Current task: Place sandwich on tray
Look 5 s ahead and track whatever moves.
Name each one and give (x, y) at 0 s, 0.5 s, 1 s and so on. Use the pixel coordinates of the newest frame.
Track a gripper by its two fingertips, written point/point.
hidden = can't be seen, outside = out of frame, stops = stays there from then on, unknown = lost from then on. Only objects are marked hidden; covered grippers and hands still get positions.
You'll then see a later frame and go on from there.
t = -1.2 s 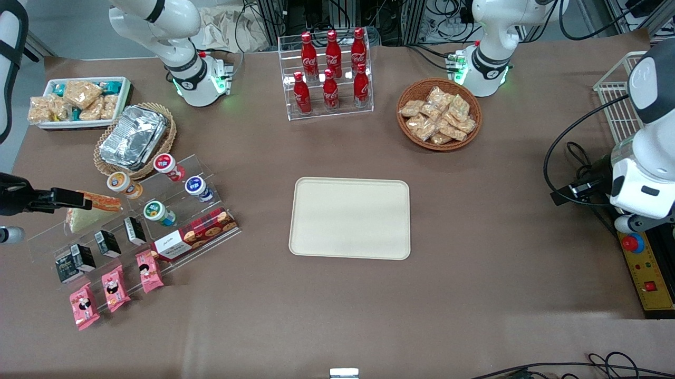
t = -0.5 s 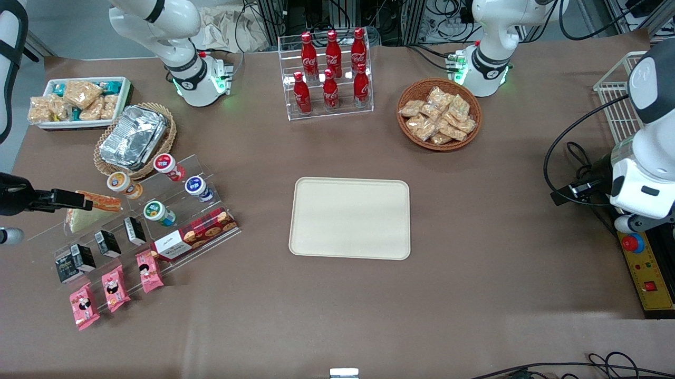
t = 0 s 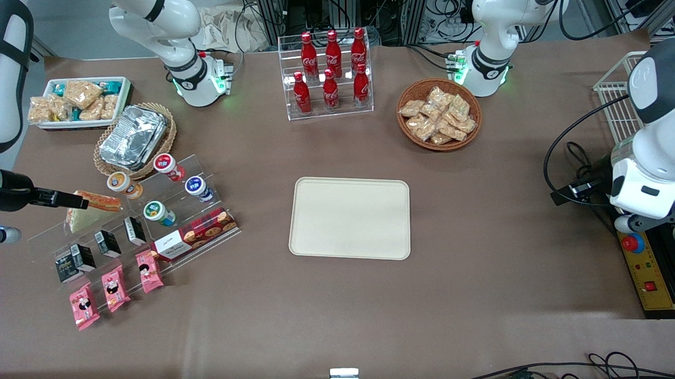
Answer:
wrapped triangular sandwich: (92, 210) (92, 210) (92, 210) (92, 210) (92, 209) (93, 209) (93, 208) (93, 208) (93, 210) (96, 218) (105, 236)
gripper: (53, 200)/(87, 205) (52, 196)/(85, 202) (51, 193)/(84, 203) (49, 181)/(77, 197) (53, 176)/(78, 196) (58, 186)/(79, 208) (71, 194)/(88, 217) (72, 192)/(89, 215) (79, 199)/(89, 216) (84, 207)/(90, 217) (58, 219)/(66, 226)

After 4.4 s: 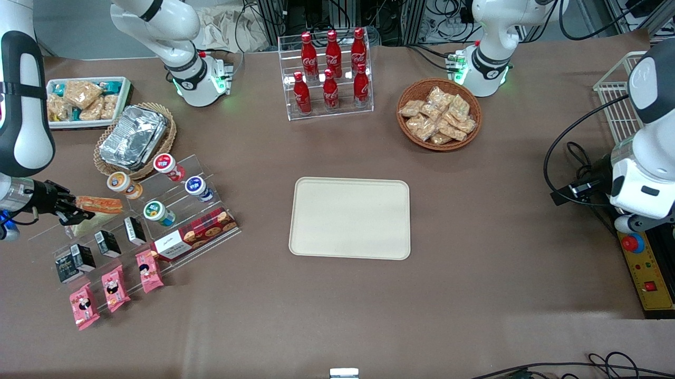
wrapped triangular sandwich: (94, 214) (103, 232) (112, 250) (191, 241) (295, 220) (335, 219) (341, 232) (340, 237) stops
gripper: (85, 205)/(92, 216) (67, 215)/(74, 223) (65, 235)/(79, 237) (185, 228)/(200, 220) (282, 206)/(292, 194) (321, 218)/(326, 206) (327, 230)/(330, 218) (323, 237)/(333, 213) (263, 246)/(288, 224) (150, 253)/(185, 239) (119, 241)/(154, 233)

